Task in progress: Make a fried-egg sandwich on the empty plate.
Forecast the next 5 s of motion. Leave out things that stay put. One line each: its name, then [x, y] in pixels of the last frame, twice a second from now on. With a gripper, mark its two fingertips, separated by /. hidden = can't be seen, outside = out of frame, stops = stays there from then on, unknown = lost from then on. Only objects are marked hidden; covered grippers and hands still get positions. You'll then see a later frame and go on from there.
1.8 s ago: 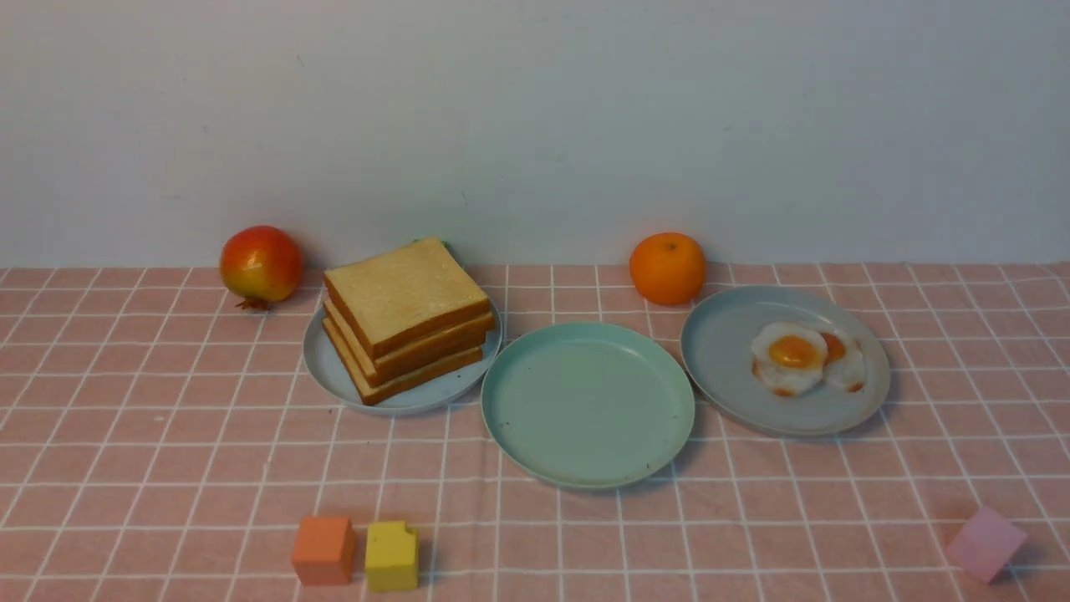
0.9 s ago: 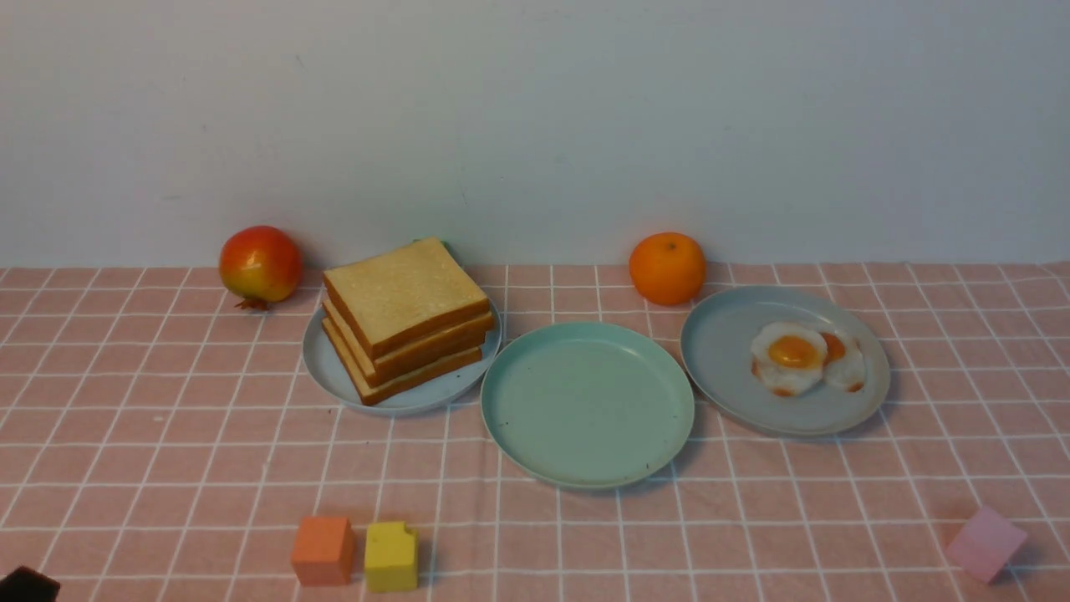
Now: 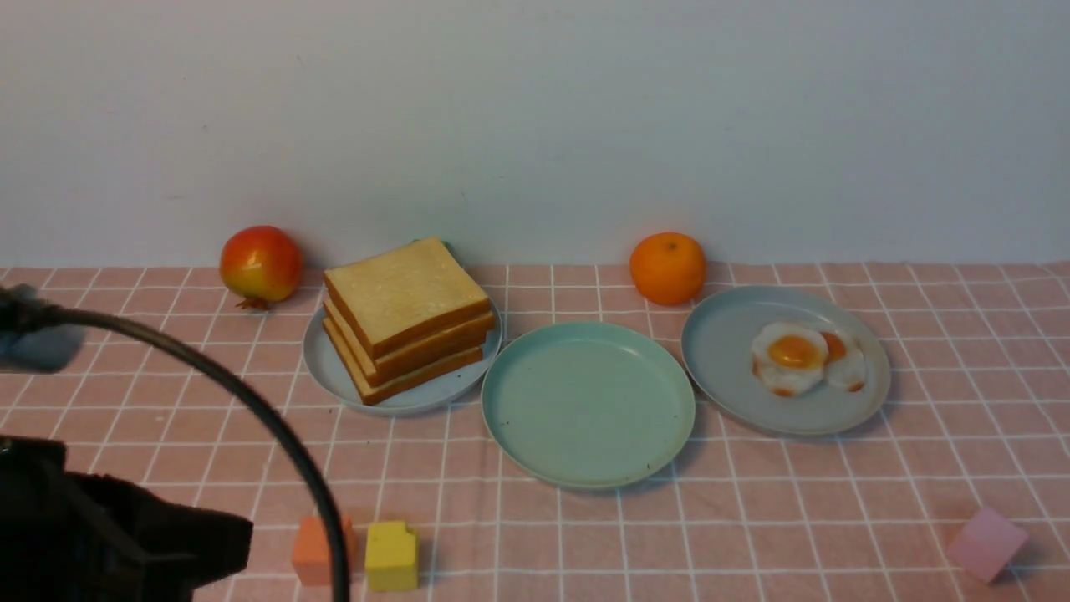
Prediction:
toast slice: [406, 296] [406, 296] [406, 296] [406, 296] [405, 298] [463, 296] [579, 333] [591, 396] [585, 408] stops
robot's left gripper: [237, 542]/[239, 542] [320, 451]/[321, 451] [435, 318]/[437, 319] [401, 298]/[439, 322] [399, 311]/[426, 333] [419, 291]/[423, 294] [606, 379]/[609, 384] [599, 431]/[602, 441] [567, 337]/[612, 396] [474, 366]/[476, 367] outside
robot's right gripper: outside outside outside outside outside outside outside outside outside [953, 415]/[962, 411] [834, 366]/[849, 366]

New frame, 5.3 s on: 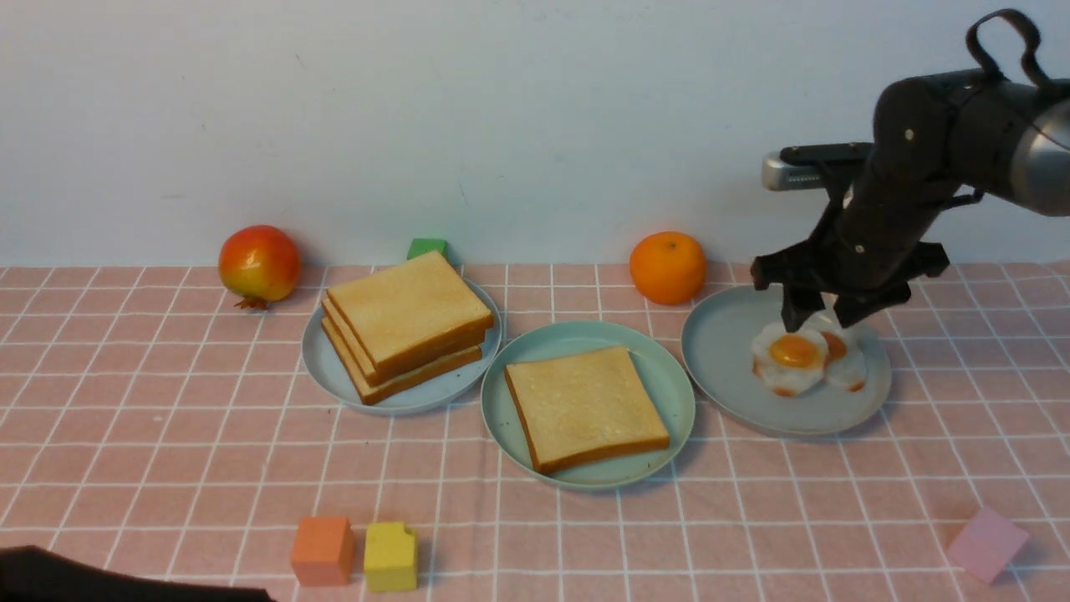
fried egg: [789, 358] [789, 358] [789, 358] [792, 352] [787, 327] [722, 338] [624, 377] [581, 398] stops
robot's left gripper: outside outside outside outside outside outside outside outside outside [353, 416]/[354, 416] [410, 319]/[412, 320]
robot's right gripper: [789, 326]/[835, 320] [763, 349]/[831, 340] [762, 358]/[826, 351] [772, 350]/[824, 344] [787, 308]/[841, 301] [611, 345]/[661, 334] [564, 382]/[613, 372] [561, 386]/[610, 375] [636, 295]/[692, 276] [953, 370]/[953, 369] [1024, 491]/[1025, 490]

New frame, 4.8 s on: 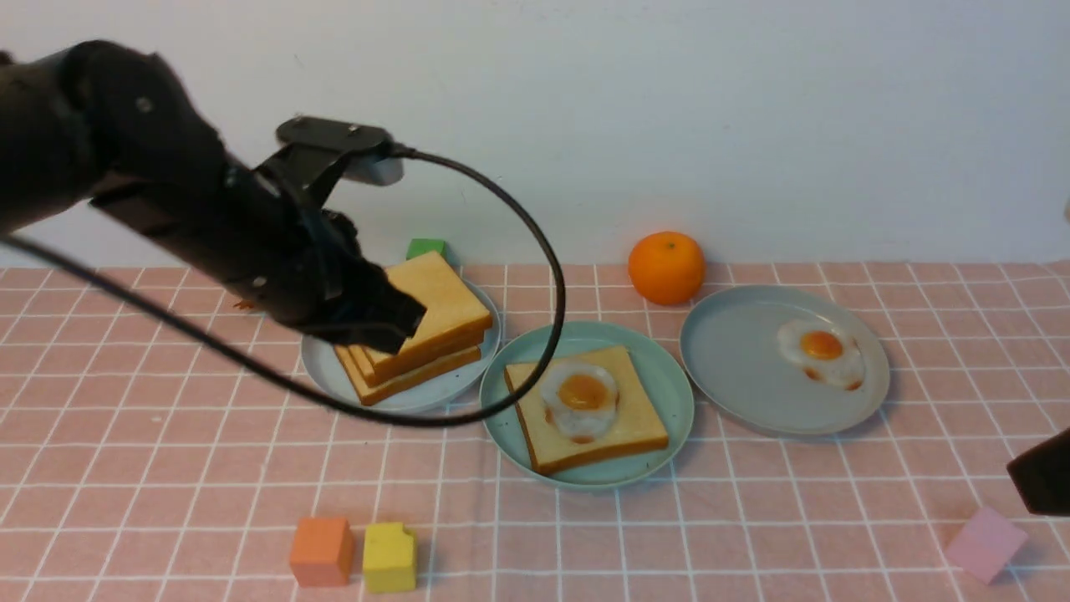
toast slice: [408, 313] [408, 313] [408, 312] [451, 317] [523, 327] [579, 338] [575, 358] [568, 378] stops
robot's left gripper: [397, 347]/[398, 347] [396, 310]/[426, 329] [400, 320]/[430, 353] [402, 333]/[417, 352] [404, 299]/[410, 305] [591, 389]/[594, 398] [599, 400]/[601, 409] [565, 413]/[567, 420] [561, 416]/[567, 438] [571, 397]/[591, 447] [608, 239]/[609, 240]
robot's right gripper: [1025, 481]/[1027, 481] [1024, 492]/[1027, 490] [1019, 493]/[1022, 491] [1018, 493]/[1022, 491] [1060, 490]/[1064, 487] outside outside stops

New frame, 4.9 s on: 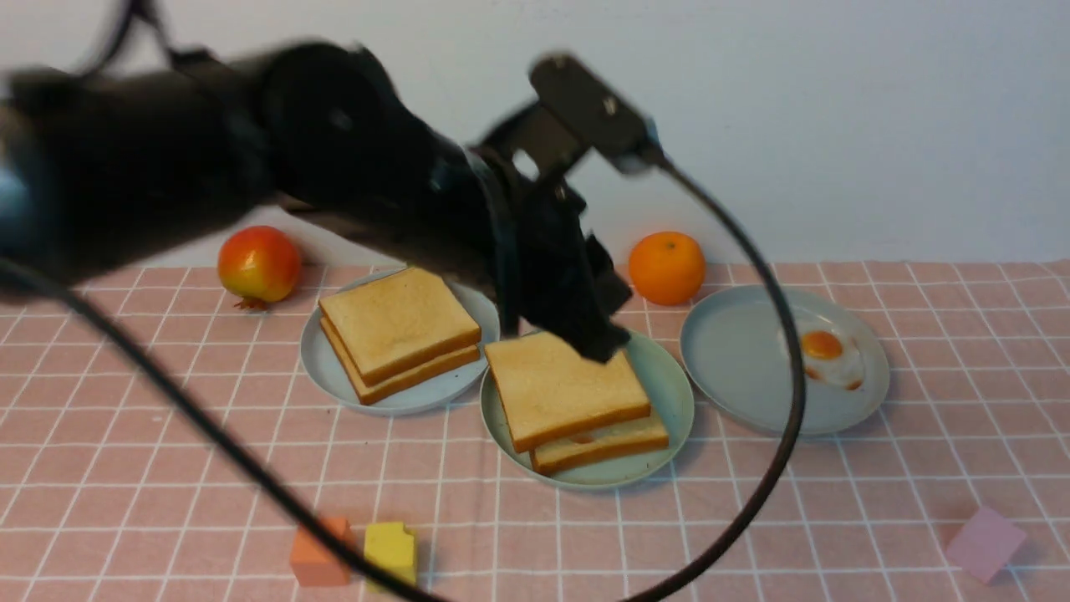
robot's left gripper: [610, 295]/[624, 312] [333, 444]/[334, 447] [158, 565]/[159, 567] outside outside outside outside outside [62, 509]/[64, 510] outside outside

